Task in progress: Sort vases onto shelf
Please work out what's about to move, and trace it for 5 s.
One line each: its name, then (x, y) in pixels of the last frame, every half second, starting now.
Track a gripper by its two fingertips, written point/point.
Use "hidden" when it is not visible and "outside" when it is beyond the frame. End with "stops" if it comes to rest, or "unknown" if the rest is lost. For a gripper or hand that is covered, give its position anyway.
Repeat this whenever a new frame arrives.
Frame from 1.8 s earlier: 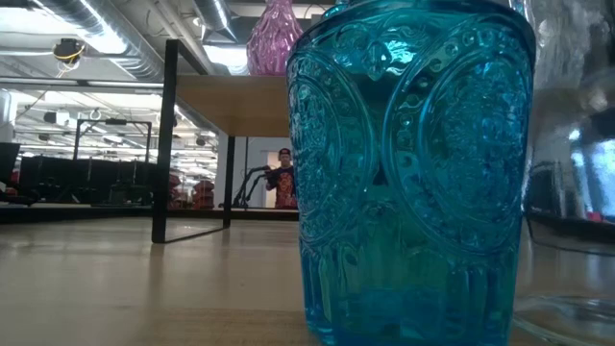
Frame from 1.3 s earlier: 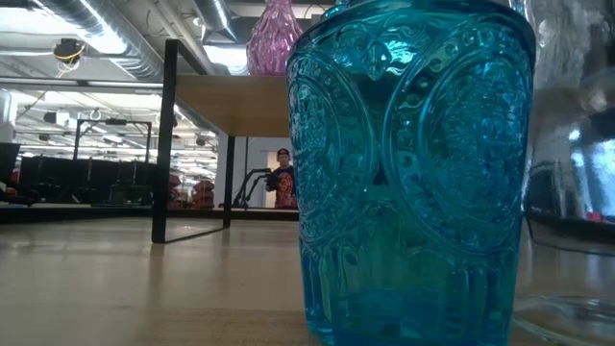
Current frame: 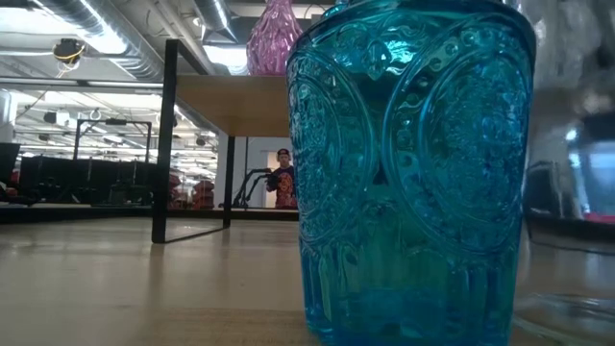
tall clear tapered vase: (575, 161) (571, 82) (533, 13) hidden hidden hidden hidden hidden hidden hidden hidden

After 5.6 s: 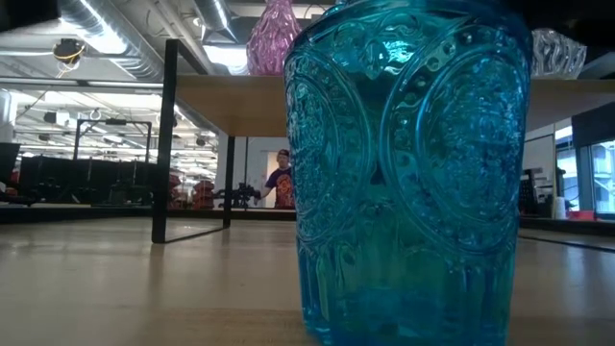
blue embossed glass vase: (407, 163) (336, 163) (281, 162) (227, 151) (236, 160) (270, 199) (276, 205) (259, 206) (274, 206) (318, 207) (361, 208)
left gripper: outside (45, 81)/(39, 23) (78, 75)/(69, 33) (90, 77)/(78, 37) (76, 80)/(68, 26) (97, 123)/(86, 99) (140, 178)/(128, 188) (158, 186)/(144, 197) (158, 185)/(143, 196) (159, 183)/(144, 194) (166, 180)/(151, 191)
right gripper: outside (387, 3)/(404, 28) (315, 0)/(334, 19) (274, 0)/(293, 19) outside (457, 117)/(500, 133) (351, 160)/(435, 201) (285, 201)/(368, 241) (332, 159)/(384, 181) (406, 75)/(438, 87) (448, 26)/(457, 17)

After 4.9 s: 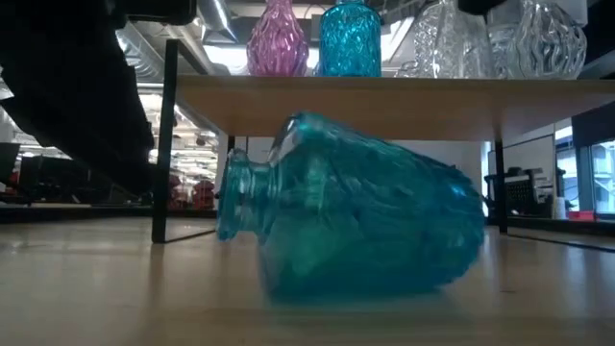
blue embossed glass vase: (354, 208) (389, 211) (485, 187) (500, 187) (518, 192) (504, 192) hidden hidden (361, 7) (358, 17) (352, 25)
left gripper: (160, 181)/(144, 192) (192, 179)/(179, 185) (179, 167)/(190, 115) (154, 165)/(160, 108) (138, 163)/(141, 99) (117, 161)/(114, 90) (118, 160)/(114, 90) (101, 163)/(92, 125) (66, 170)/(47, 183) (52, 171)/(31, 192) (52, 171)/(31, 192)
right gripper: (465, 8)/(480, 12) (379, 98)/(365, 38) (389, 72)/(360, 29) (413, 231)/(596, 221) (387, 261)/(603, 249) (404, 231)/(596, 221) outside outside outside (319, 0)/(382, 12) (305, 6)/(374, 28)

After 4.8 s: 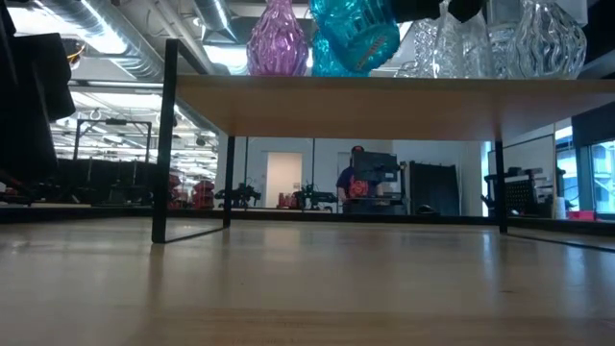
blue embossed glass vase: (354, 23) (349, 27) (343, 29) (338, 25) (344, 27) (347, 33) stops
right gripper: (309, 0)/(377, 21) (299, 14)/(371, 38) (300, 13)/(367, 40) outside (300, 11)/(369, 29) (306, 24)/(373, 46) (301, 37)/(379, 61) outside outside outside outside

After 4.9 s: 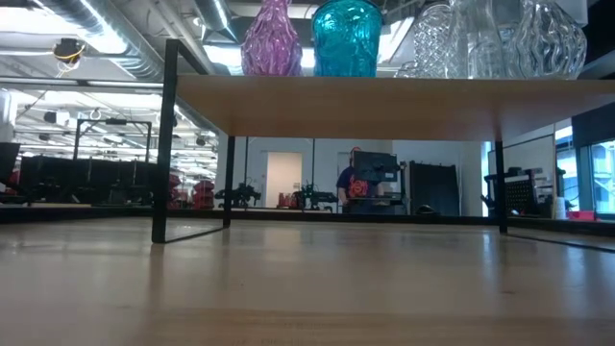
tall clear tapered vase: (475, 35) (472, 35) (469, 35) (460, 35) (448, 35) stops
left gripper: outside outside outside outside outside outside outside outside (192, 46)/(185, 42) (177, 81)/(168, 82) (165, 115)/(154, 119)

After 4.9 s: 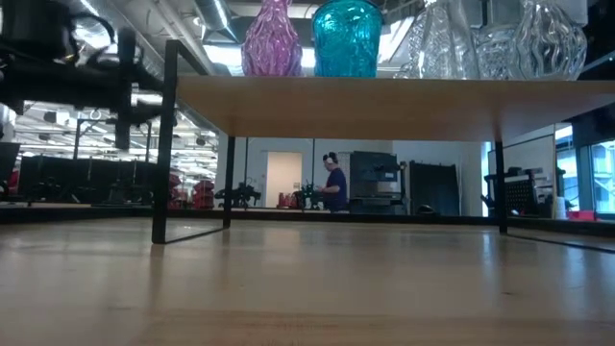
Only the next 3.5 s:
left gripper: (165, 110)/(154, 113) (165, 136)/(154, 142) (165, 163)/(155, 170) (165, 179)/(156, 186) stops

